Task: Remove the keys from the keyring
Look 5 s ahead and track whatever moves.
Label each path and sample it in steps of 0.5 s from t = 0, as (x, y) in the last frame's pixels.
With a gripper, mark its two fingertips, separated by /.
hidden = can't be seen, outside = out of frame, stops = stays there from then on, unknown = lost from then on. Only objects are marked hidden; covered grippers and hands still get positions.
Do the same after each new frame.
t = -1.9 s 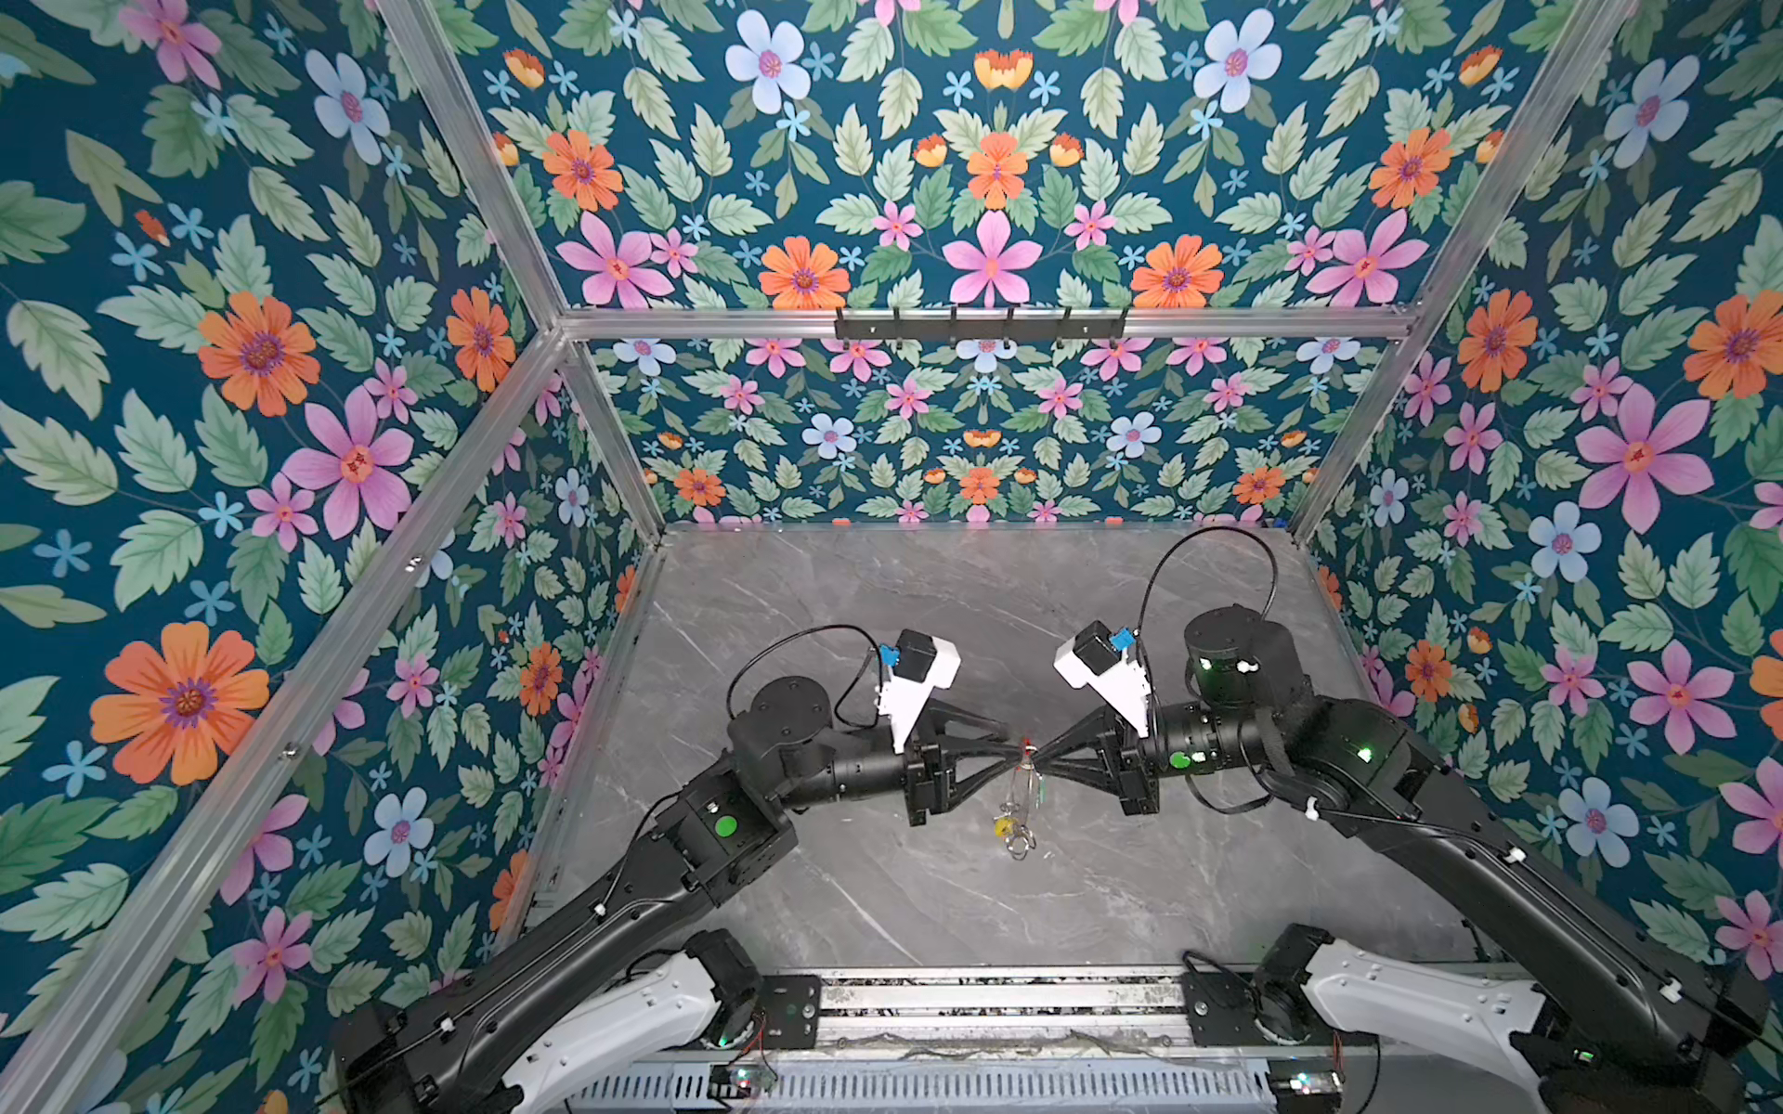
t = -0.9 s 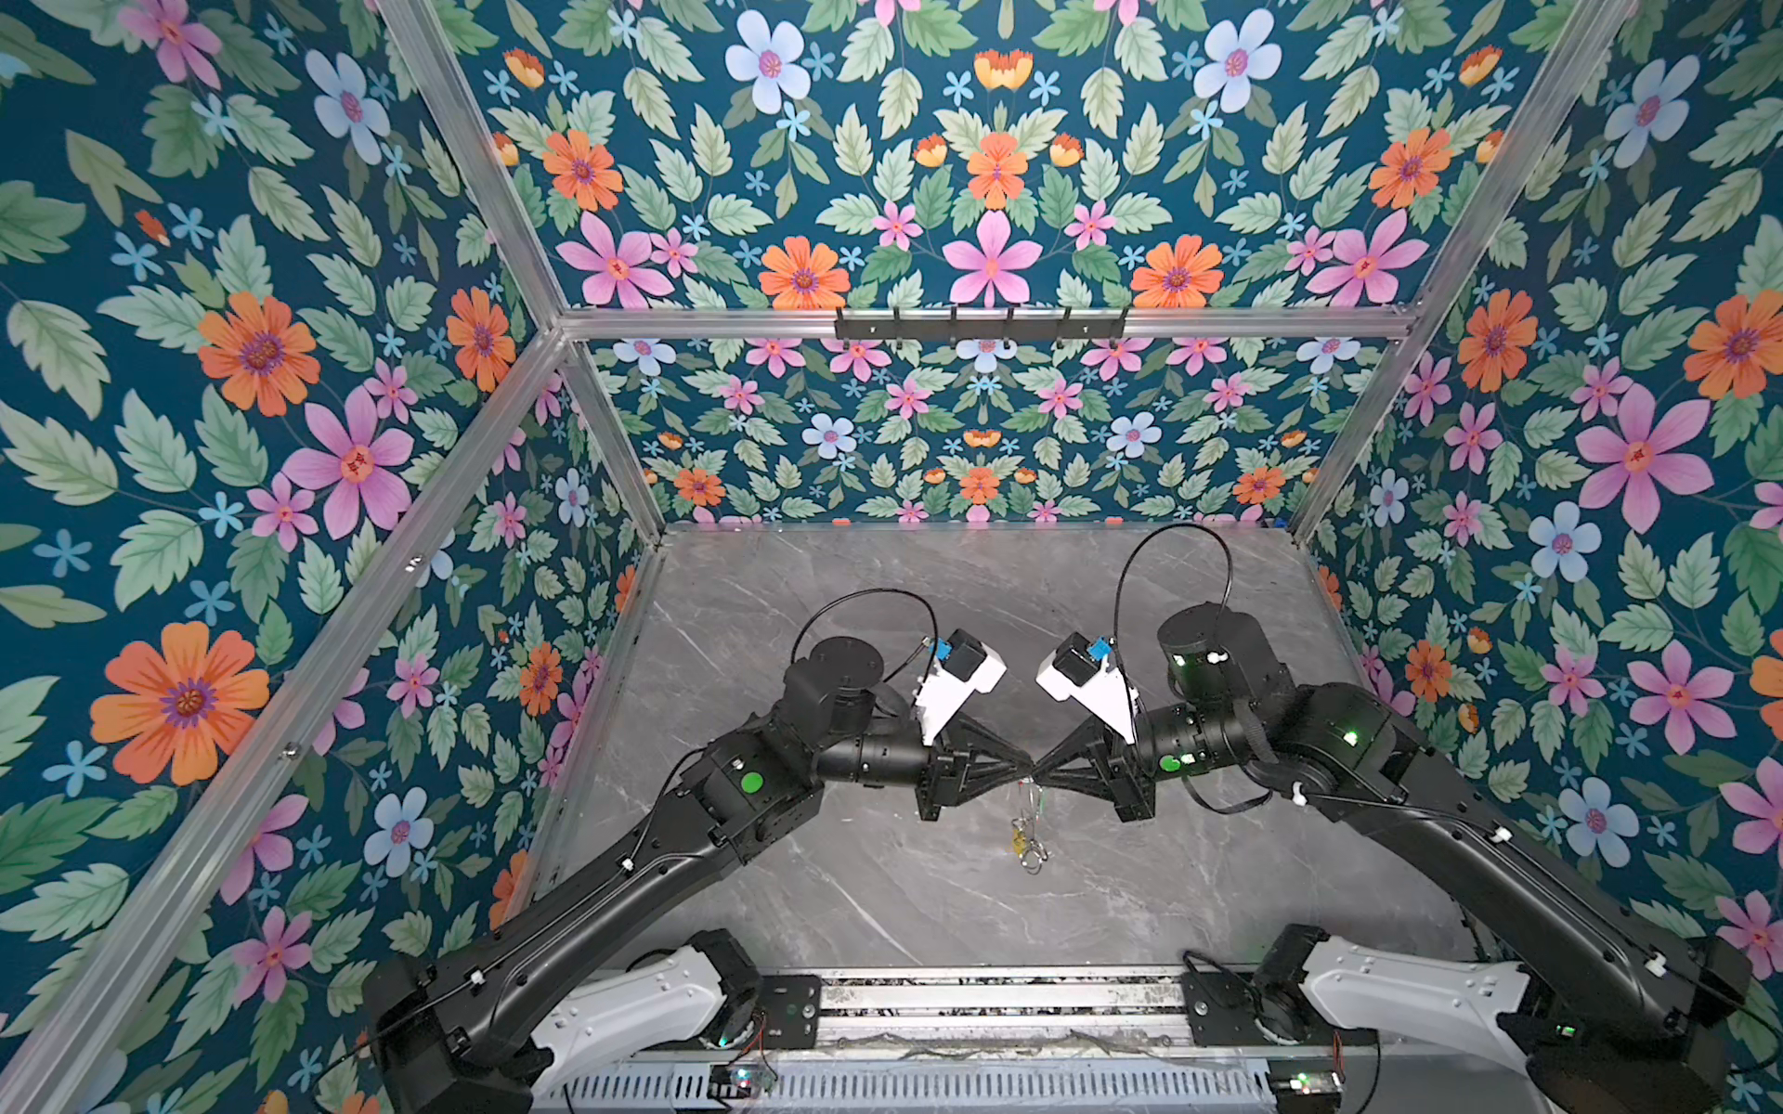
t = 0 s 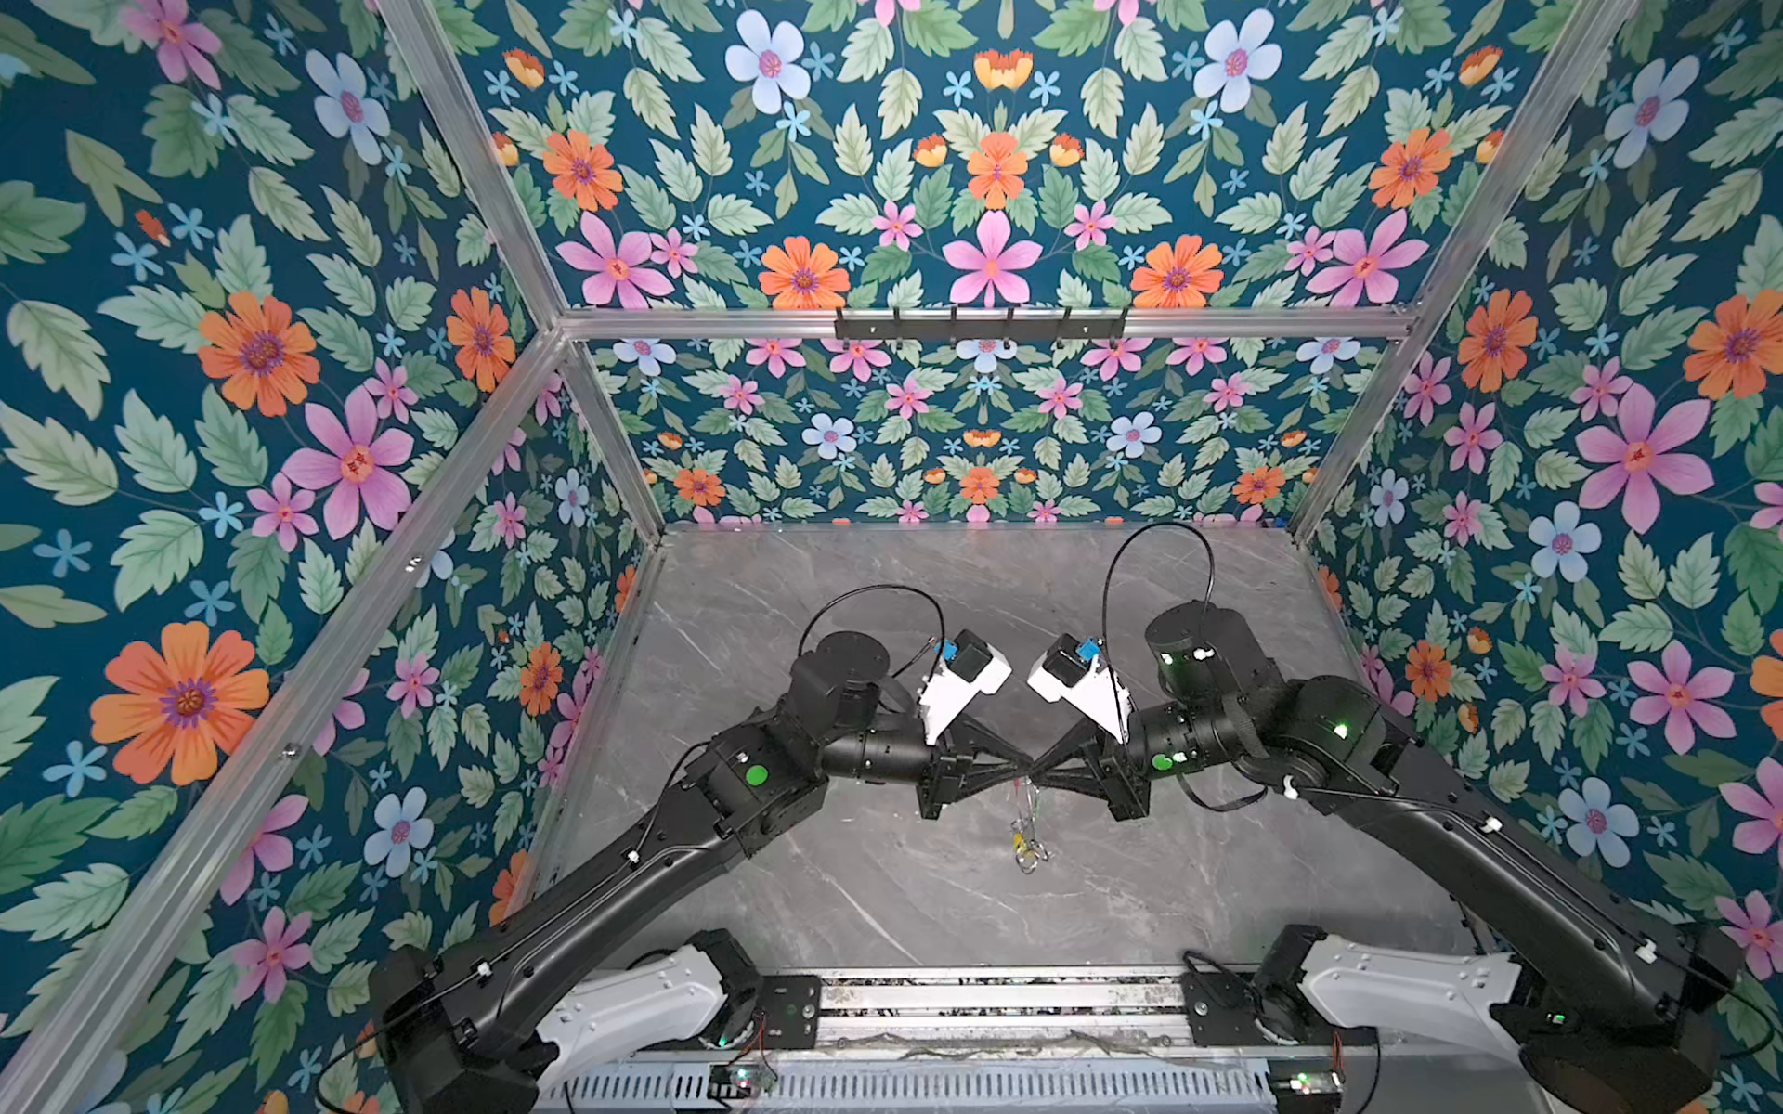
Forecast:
large metal keyring with red grip: (1025, 805) (1019, 801) (1018, 791) (1017, 781) (1011, 783) (1006, 785) (986, 773) (979, 758) (960, 755) (928, 765) (924, 766)
key with yellow head: (1022, 849) (999, 845) (1002, 839) (1006, 833) (994, 833) (989, 833) (973, 829) (946, 812) (926, 805) (919, 822) (922, 823)
key with green tag: (1031, 855) (1023, 853) (1026, 846) (1028, 839) (1022, 838) (1017, 838) (1003, 789) (996, 769) (1026, 763) (1062, 775) (1067, 801)
robot's left gripper: (1035, 769)/(1035, 769) (1035, 765)/(1035, 765) (1021, 755)/(1021, 755) (1017, 741)/(1017, 741) (1018, 739)/(1018, 739) (1016, 740)/(1016, 740) (1003, 730)/(1003, 730) (997, 716)/(997, 716) (962, 711)/(962, 711) (920, 721)/(920, 721) (920, 725)/(920, 725)
robot's right gripper: (1032, 775)/(1032, 774) (1027, 780)/(1035, 755) (1038, 777)/(1049, 741) (1028, 782)/(1037, 742) (1016, 769)/(1025, 740) (1012, 760)/(1016, 746) (1003, 762)/(1004, 760) (982, 764)/(983, 761) (1012, 762)/(1012, 760) (1053, 756)/(1055, 755) (1056, 783)/(1056, 783)

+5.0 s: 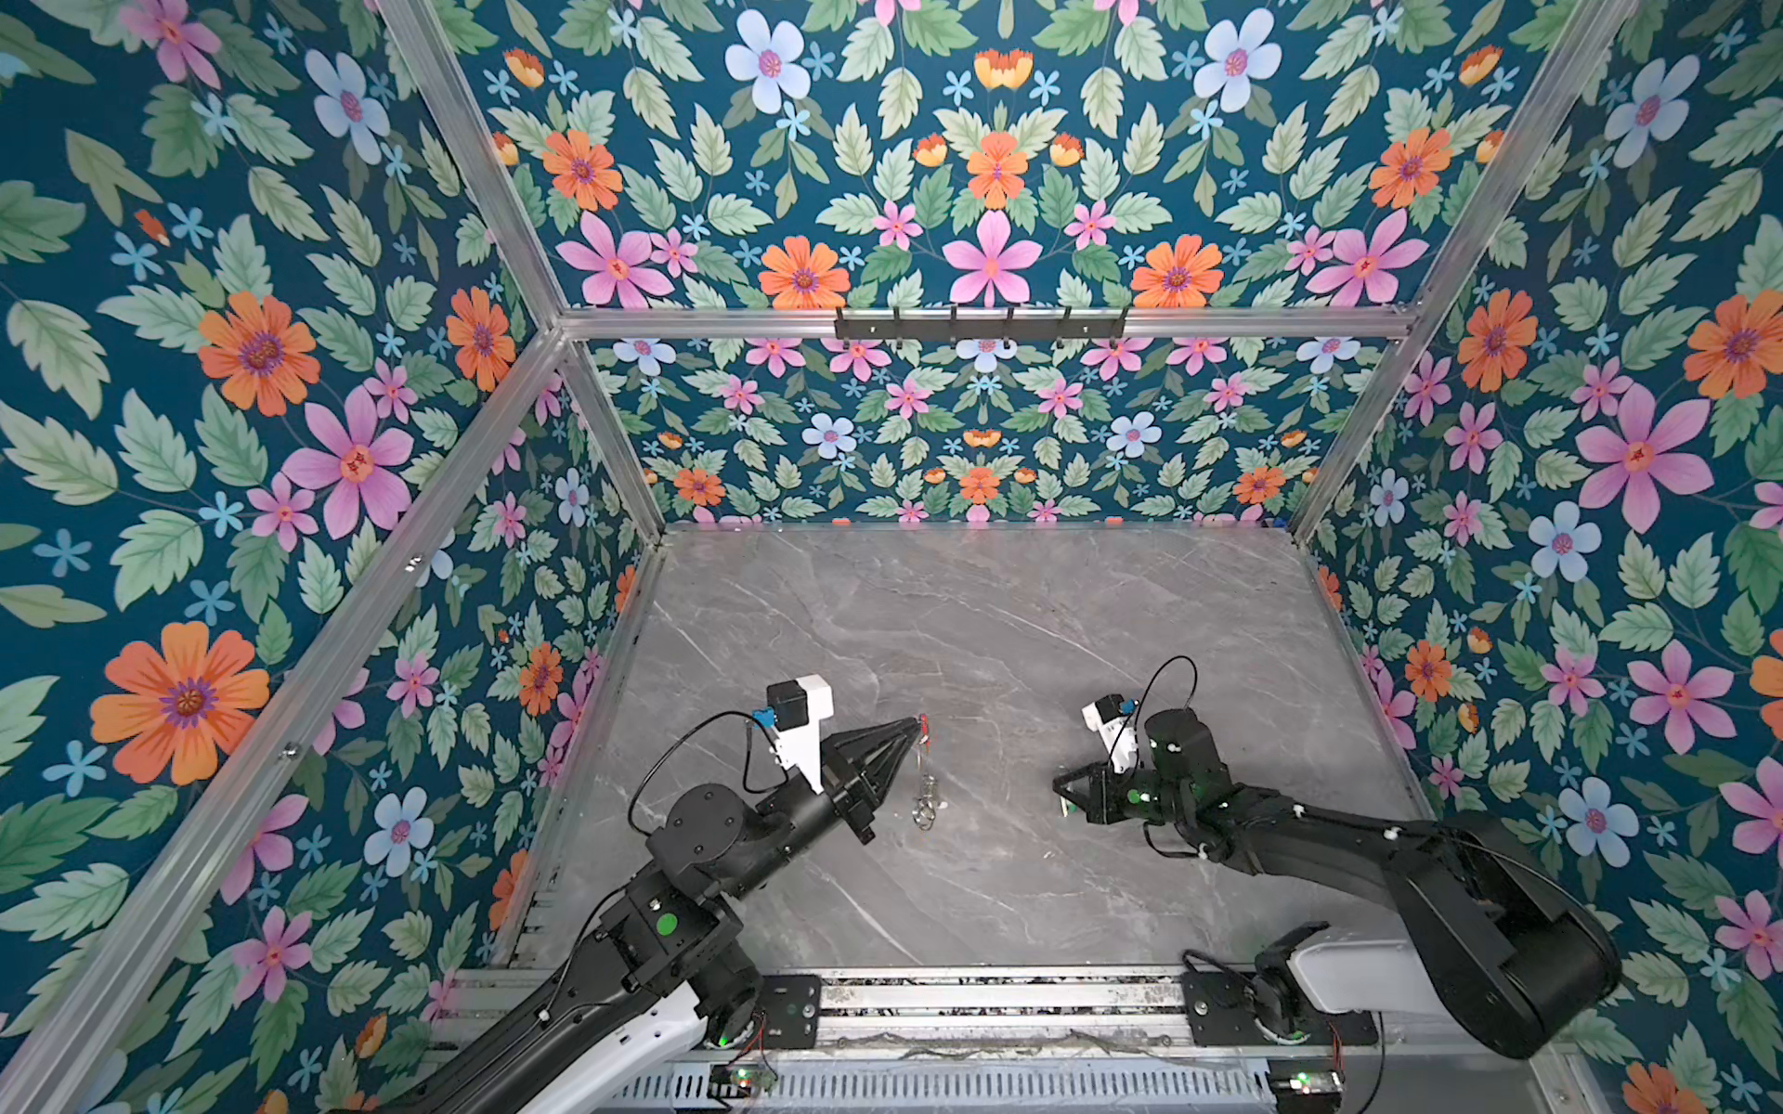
large metal keyring with red grip: (925, 766) (923, 766) (920, 759) (927, 745) (938, 747) (957, 755) (989, 774) (1006, 781) (1001, 761) (978, 686) (980, 665)
key with yellow head: (922, 822) (920, 822) (912, 822) (930, 795) (937, 801) (935, 840) (972, 851) (973, 879) (986, 858) (980, 782) (996, 755)
key with green tag: (1067, 802) (1042, 775) (1039, 771) (1039, 771) hidden hidden hidden (1039, 771) stops
robot's left gripper: (920, 725)/(920, 725) (915, 726)/(915, 726) (916, 717)/(916, 717) (927, 707)/(927, 707) (941, 707)/(941, 707) (948, 700)/(967, 715) (943, 726)/(969, 756) (981, 758)/(989, 773) (989, 743)/(990, 745) (965, 677)/(967, 678) (965, 657)/(967, 658)
robot's right gripper: (1055, 785)/(1056, 785) (1051, 778)/(1072, 778) (1059, 718)/(1081, 709) (963, 769)/(985, 729) (957, 752)/(973, 727) (980, 733)/(981, 732) (1032, 739)/(1032, 737) (1024, 752)/(1024, 751) (1034, 732)/(1041, 709) (1045, 739)/(1061, 716) (1011, 762)/(1028, 738)

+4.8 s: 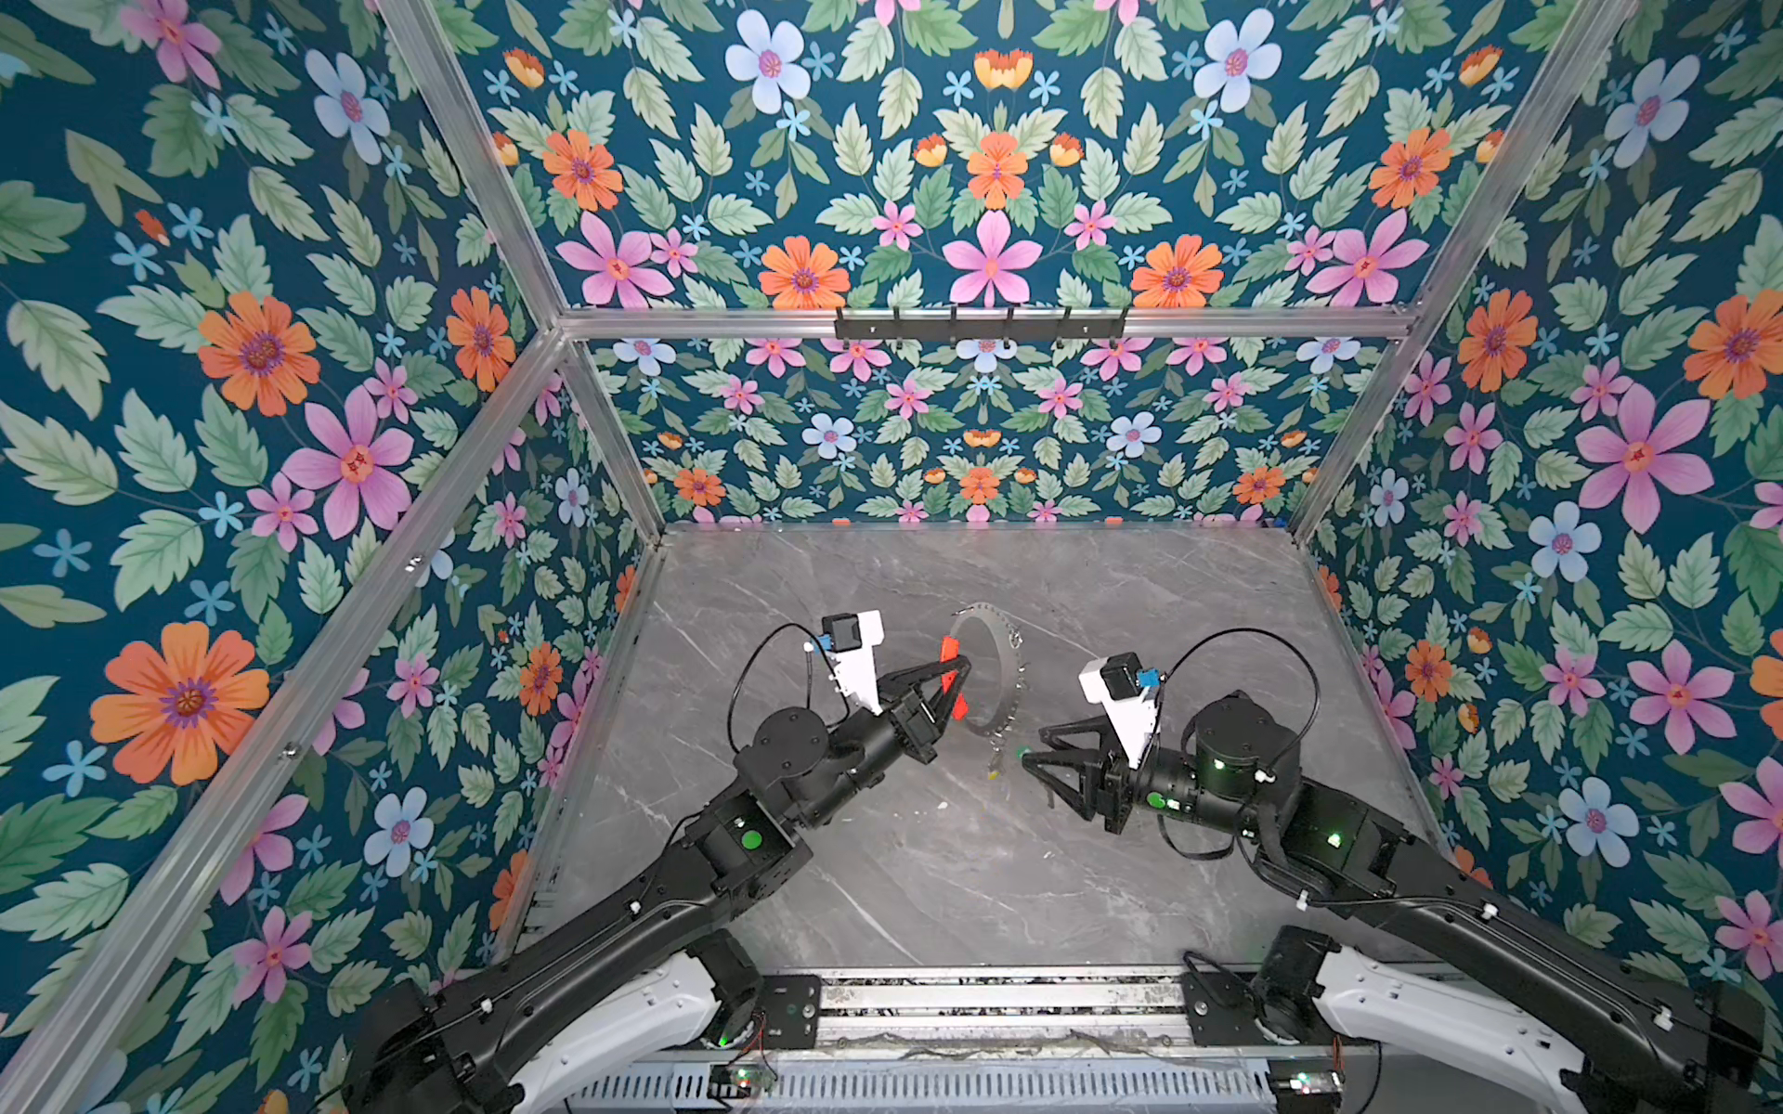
large metal keyring with red grip: (981, 666) (979, 664) (978, 663) (975, 663) (972, 663) (972, 666) (972, 668) (972, 671) (975, 697) (996, 733) (1041, 793)
robot's left gripper: (965, 661)/(966, 661) (966, 658)/(968, 658) (962, 655)/(964, 655) (961, 655)/(963, 655) (959, 654)/(961, 654) (961, 655)/(962, 655) (957, 654)/(958, 654) (954, 660)/(960, 659) (955, 693)/(969, 691) (946, 737)/(966, 734) (940, 727)/(965, 737)
robot's right gripper: (1024, 761)/(1041, 738) (1006, 749)/(1023, 730) (1002, 744)/(1016, 727) (990, 739)/(1003, 724) (994, 732)/(1000, 727) (993, 737)/(998, 731) (999, 735)/(1000, 734) (1009, 736)/(1010, 735) (1017, 727)/(1017, 726) (1027, 704)/(1028, 703) (1039, 718)/(1039, 717)

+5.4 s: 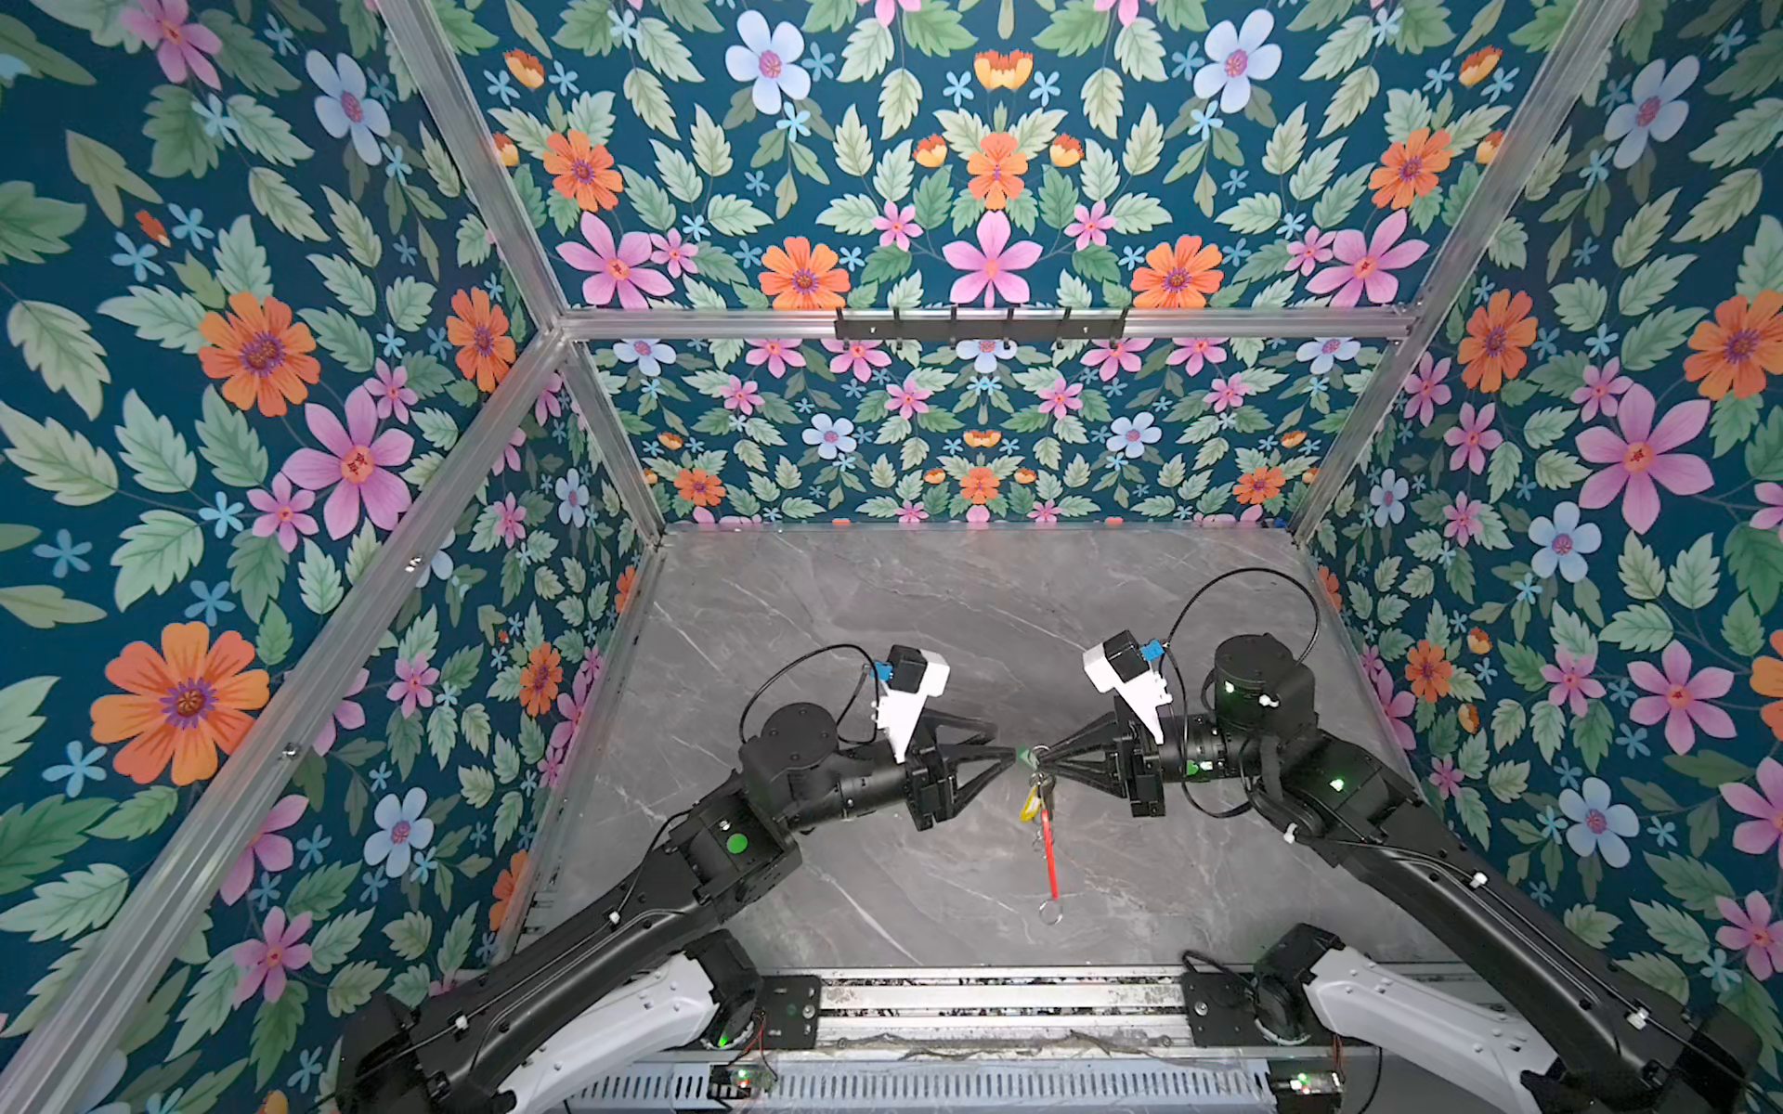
large metal keyring with red grip: (1048, 833) (1026, 835) (1017, 830) (1018, 815) (1022, 784) (1023, 758) (1023, 754) (1043, 773) (1034, 798) stops
key with yellow head: (1031, 808) (1035, 796) (1033, 791) (1027, 786) (1025, 763) (1020, 746) (1014, 745) (1030, 754) (1043, 773) (1043, 788) (1042, 790)
robot's left gripper: (997, 731)/(1014, 754) (1031, 748)/(1037, 762) (1040, 754)/(1042, 757) (1041, 753)/(1041, 753) (1032, 722)/(1032, 722) (1022, 707)/(1022, 707) (1019, 704)/(1019, 704) (1014, 692)/(1015, 718) (1016, 710)/(1023, 743) (1032, 746)/(1037, 760) (1039, 766)/(1039, 769)
robot's right gripper: (1041, 760)/(1041, 759) (1041, 766)/(1041, 765) (1042, 763)/(1042, 762) (1044, 761)/(1044, 753) (1060, 753)/(1063, 724) (1046, 711)/(1049, 690) (1034, 711)/(1034, 702) (1040, 711)/(1040, 710) (1050, 737)/(1050, 736) (1048, 760)/(1048, 759) (1045, 760)/(1045, 759)

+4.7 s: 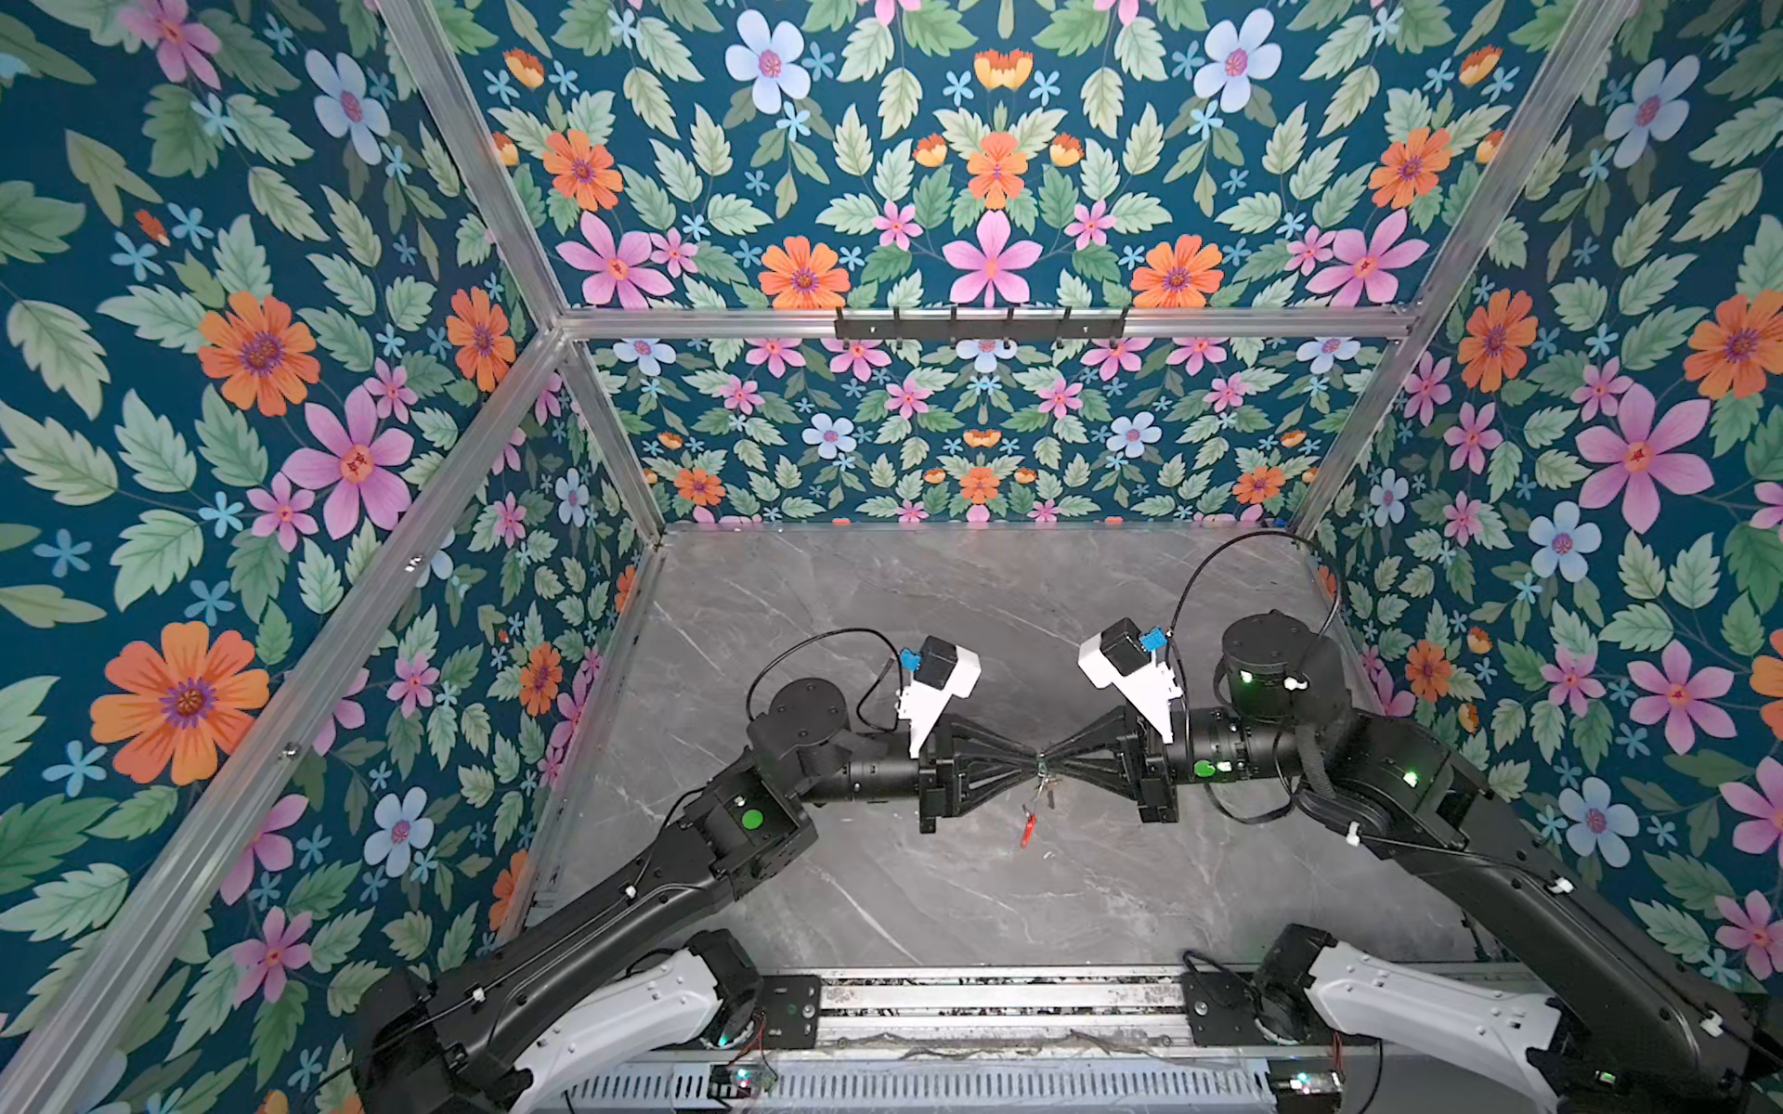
key with yellow head: (1042, 791) (1042, 789) (1027, 771) (1020, 754) (1021, 751) (1025, 755) (1038, 773) (1047, 787) stops
robot's left gripper: (1035, 756)/(1038, 766) (1039, 769)/(1039, 769) (1019, 751)/(1019, 751) (1016, 718)/(1016, 718) (1012, 716)/(1012, 716) (1011, 714)/(1011, 717) (998, 707)/(1005, 740) (1026, 741)/(1032, 758) (1039, 759)/(1040, 766) stops
robot's right gripper: (1047, 760)/(1047, 759) (1044, 761)/(1044, 760) (1051, 750)/(1056, 726) (1032, 714)/(1034, 692) (1027, 717)/(1027, 708) (1027, 714)/(1027, 713) (1044, 732)/(1044, 731) (1055, 762)/(1055, 761) stops

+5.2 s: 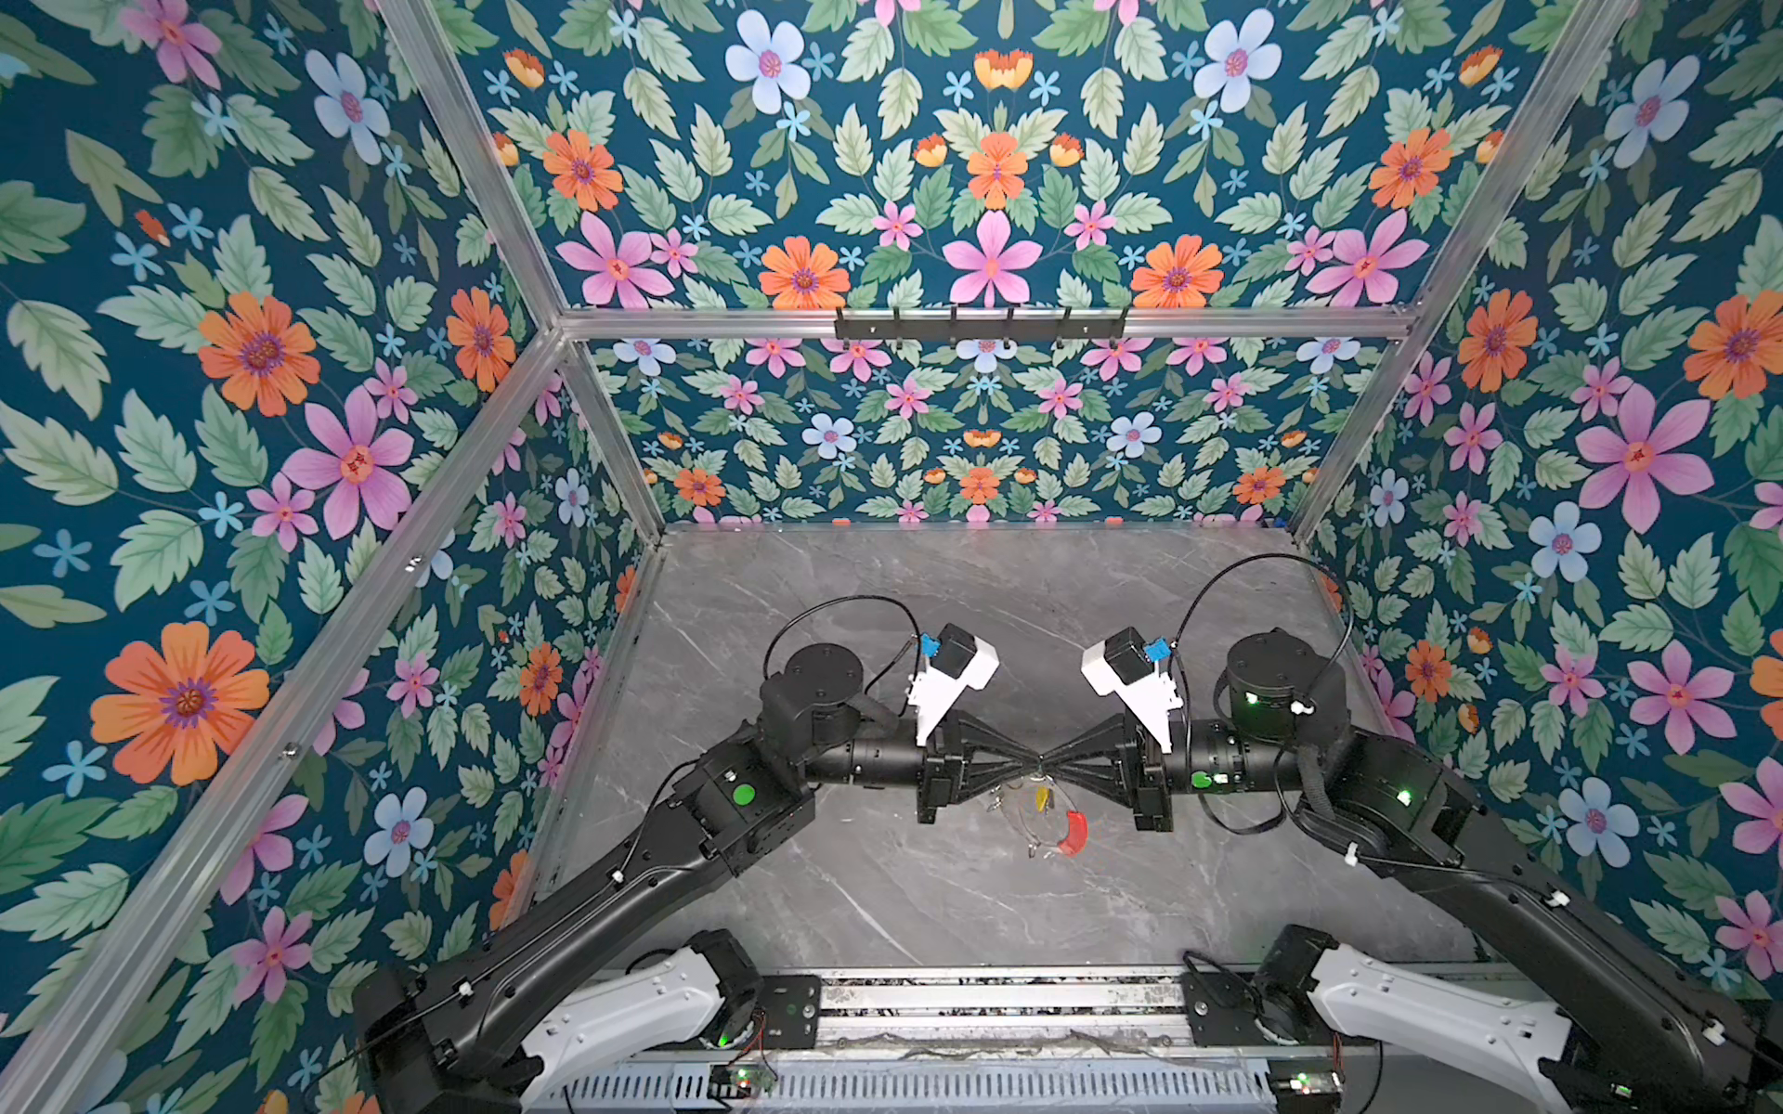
large metal keyring with red grip: (1042, 816) (1036, 777) (1034, 755) (1014, 755) (1014, 749) (1017, 744) (992, 771) (1020, 799) (1005, 823) stops
key with yellow head: (1042, 797) (1022, 763) (1022, 749) (1011, 730) (1008, 727) (1011, 732) (997, 746) (1016, 781) (1015, 797) stops
robot's left gripper: (1041, 766)/(1041, 766) (1024, 732)/(1024, 732) (1017, 714)/(1017, 714) (1011, 698)/(1011, 698) (1007, 687)/(1007, 687) (1004, 688)/(1004, 688) (994, 719)/(994, 719) (1006, 738)/(1006, 738) (1011, 755)/(1011, 755) stops
robot's right gripper: (1043, 763)/(1043, 762) (1063, 776)/(1072, 737) (1041, 768)/(1051, 740) (1039, 753)/(1040, 751) (1036, 753)/(1037, 750) (1027, 753)/(1029, 750) (1018, 806)/(1027, 771) (1042, 787)/(1053, 749) (1030, 781)/(1039, 741) (1024, 780)/(1027, 754) (1022, 765)/(1023, 761)

